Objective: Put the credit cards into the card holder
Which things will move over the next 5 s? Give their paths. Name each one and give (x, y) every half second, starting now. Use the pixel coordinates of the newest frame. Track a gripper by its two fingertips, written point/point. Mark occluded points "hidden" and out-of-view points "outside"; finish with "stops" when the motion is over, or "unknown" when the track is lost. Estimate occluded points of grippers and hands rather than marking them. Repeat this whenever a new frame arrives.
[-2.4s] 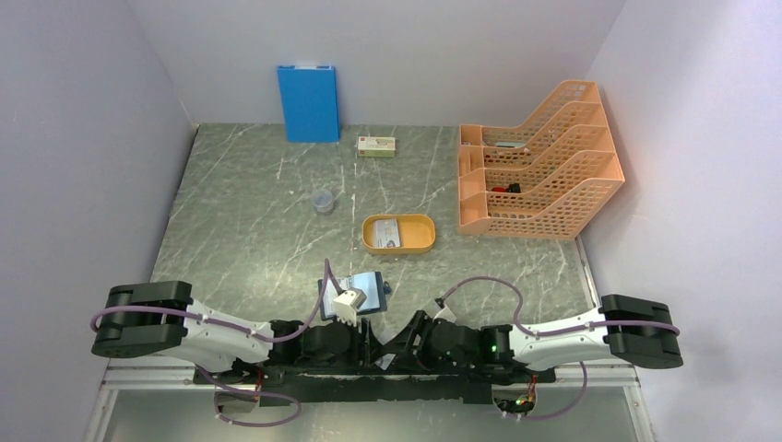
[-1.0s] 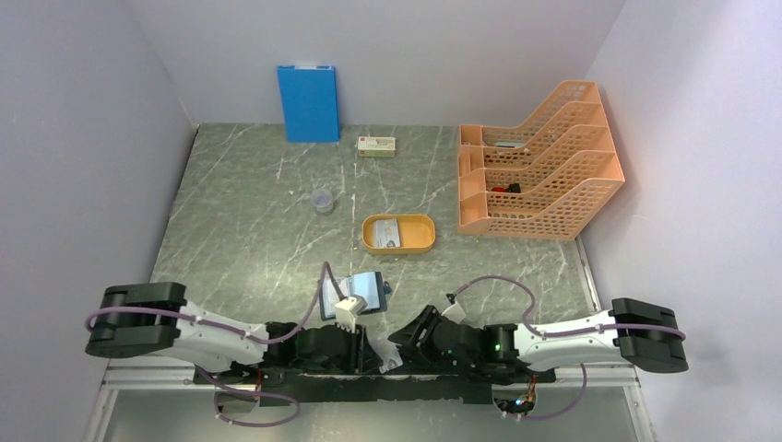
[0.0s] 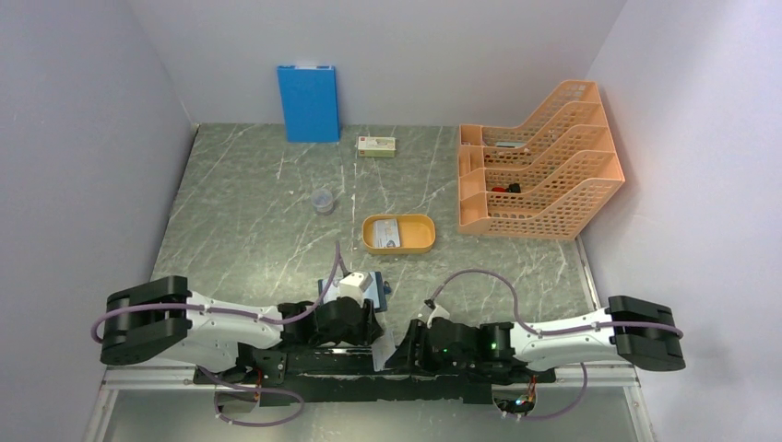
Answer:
robot's left gripper: (372, 328)/(382, 331) (385, 336)/(392, 338) (386, 349)/(389, 350) (383, 351)/(386, 352) (390, 328)/(394, 330) (393, 328)/(395, 329) (395, 337)/(396, 338) (397, 342)/(397, 342) (384, 338)/(394, 342) (369, 334)/(385, 340) (353, 352)/(370, 358)

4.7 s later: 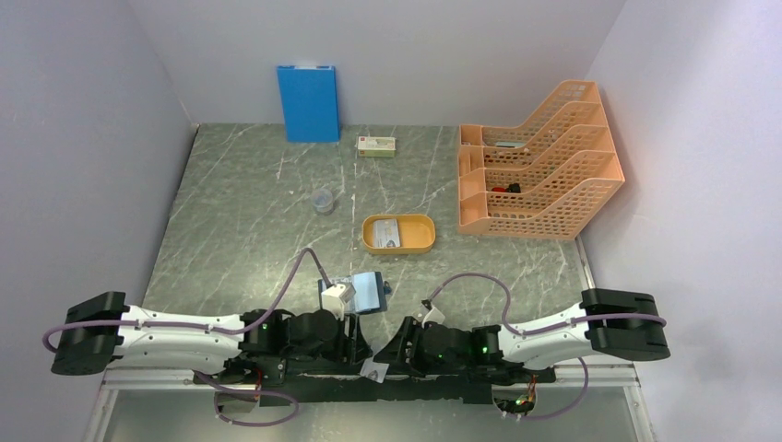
silver credit card: (378, 365) (378, 365) (378, 365) (383, 358) (381, 350) (377, 342) (389, 299) (392, 292) stops
robot's left gripper: (355, 346)/(372, 352) (356, 358)/(372, 364) (362, 363)/(376, 368) (370, 368)/(377, 370) (371, 369)/(376, 371) (370, 351)/(381, 356) (337, 285)/(362, 288) (346, 281)/(370, 286) (359, 283)/(376, 288) (367, 286)/(371, 287) (366, 287)/(366, 287)
robot's right gripper: (375, 358)/(389, 367) (375, 358)/(389, 367) (376, 359)/(389, 367) (378, 362)/(388, 368) (386, 361)/(389, 362) (382, 353)/(382, 353) (390, 302)/(390, 302) (393, 294)/(393, 294) (400, 297)/(400, 297) stops

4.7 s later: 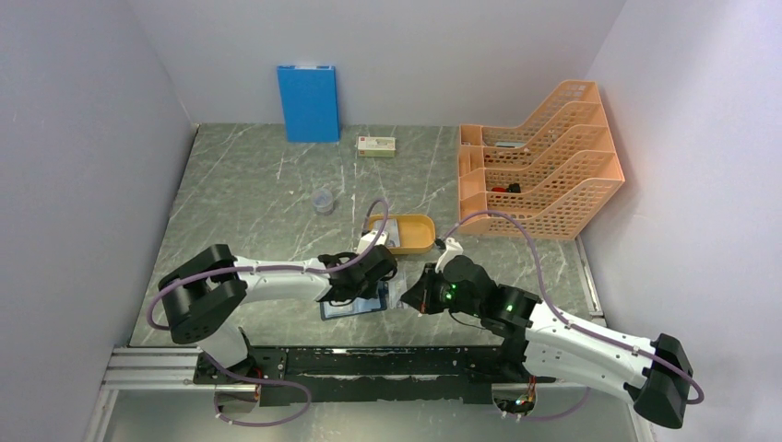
silver credit card: (400, 293) (393, 299) (389, 302) (391, 302) (393, 304) (395, 308) (392, 303) (389, 297) (389, 300) (389, 308) (384, 308)
robot's left gripper: (369, 286)/(369, 286) (360, 290)/(360, 290) stops
robot's right gripper: (403, 297)/(403, 297) (400, 304)/(400, 304) (393, 310)/(393, 310) (396, 308)/(396, 308) (396, 309)/(396, 309) (400, 314)/(400, 314) (395, 315)/(395, 315) (390, 309)/(390, 309) (396, 310)/(396, 310) (395, 316)/(395, 316) (389, 315)/(389, 315)

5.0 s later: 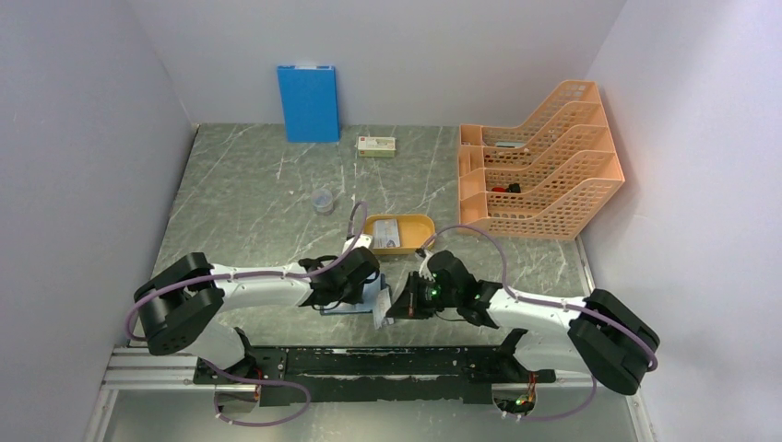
silver credit card: (384, 308) (375, 304) (366, 298) (367, 297) (367, 295) (363, 296) (359, 298) (359, 294) (357, 292) stops
robot's left gripper: (357, 292)/(358, 292) (352, 285)/(358, 286) (342, 279)/(351, 281) (331, 282)/(339, 283) (311, 292)/(318, 291) (313, 298)/(319, 297) (315, 297)/(320, 297) stops
robot's right gripper: (387, 314)/(387, 314) (379, 309)/(379, 309) (369, 304)/(369, 304) (357, 299)/(357, 299) (371, 301)/(371, 301) (366, 299)/(366, 299) (364, 301)/(364, 301) (364, 297)/(364, 297) (363, 297)/(363, 297) stops

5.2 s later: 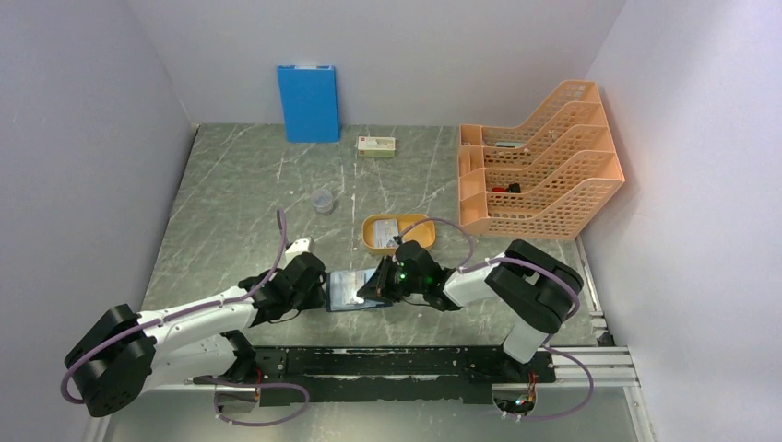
robot's left gripper: (321, 297)/(325, 296) (322, 297)/(326, 296) (324, 296)/(328, 296) (319, 297)/(327, 296) (311, 288)/(331, 287) (311, 292)/(330, 291) (310, 293)/(327, 291) (312, 291)/(328, 290) (306, 269)/(325, 266) (303, 273)/(323, 271) (303, 275)/(323, 274)
robot's right gripper: (357, 294)/(359, 295) (354, 289)/(365, 292) (346, 291)/(358, 293) (344, 289)/(364, 289) (356, 269)/(375, 268) (357, 278)/(371, 278) (349, 282)/(360, 282) (345, 285)/(356, 285) (389, 217)/(409, 221) (383, 227)/(404, 232) (387, 229)/(395, 231)

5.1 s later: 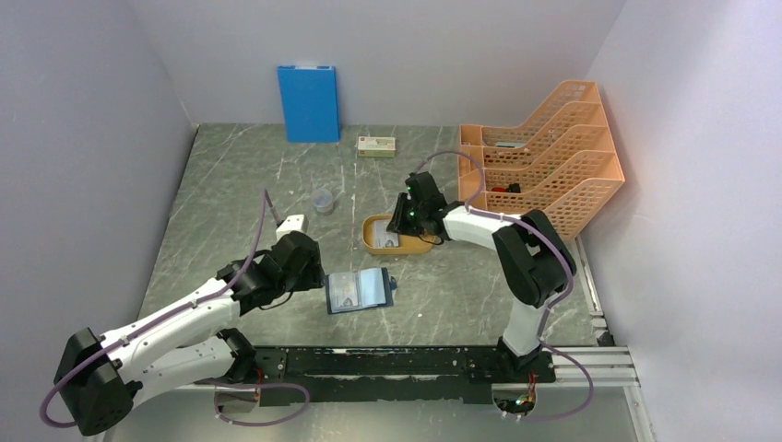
robot's right gripper: (389, 229)/(395, 230) (395, 230)/(397, 231) (387, 232)/(406, 237) (372, 232)/(402, 235) (376, 230)/(405, 231) (379, 230)/(403, 231) (381, 230)/(405, 232) (377, 235)/(407, 235) (379, 235)/(404, 234) (383, 234)/(399, 234) (387, 232)/(409, 235)

